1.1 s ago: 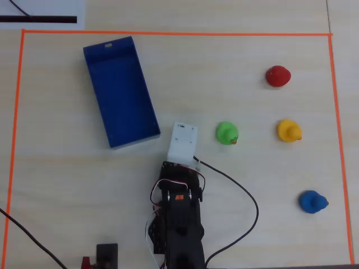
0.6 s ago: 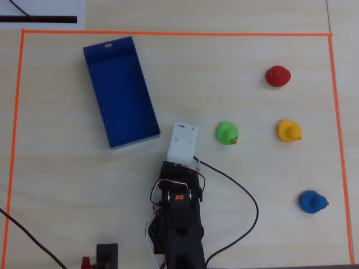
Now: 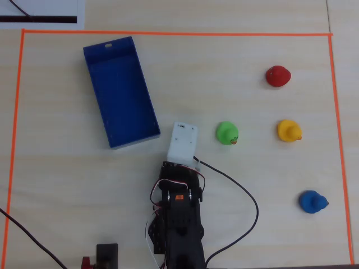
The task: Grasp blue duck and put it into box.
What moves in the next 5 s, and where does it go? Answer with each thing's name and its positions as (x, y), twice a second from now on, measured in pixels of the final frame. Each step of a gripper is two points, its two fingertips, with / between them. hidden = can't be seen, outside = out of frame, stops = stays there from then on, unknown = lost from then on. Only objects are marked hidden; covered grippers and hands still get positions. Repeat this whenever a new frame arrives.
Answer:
black robot gripper: (178, 167)/(183, 168) (178, 167)/(183, 168) (178, 167)/(183, 168) (236, 159)/(238, 175) (308, 148)/(307, 184) (347, 148)/(343, 192) (334, 163)/(331, 200) (321, 177)/(319, 208) (326, 182)/(324, 205) (268, 125)/(275, 142) (189, 85)/(205, 101)

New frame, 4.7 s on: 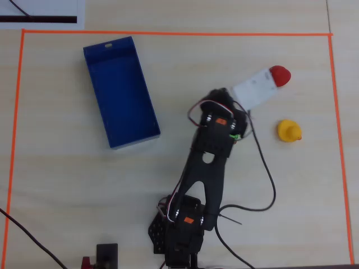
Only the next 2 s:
black robot gripper: (223, 90)/(236, 105) (167, 82)/(183, 98) (126, 83)/(145, 99) (148, 117)/(161, 127) (171, 152)/(177, 156)

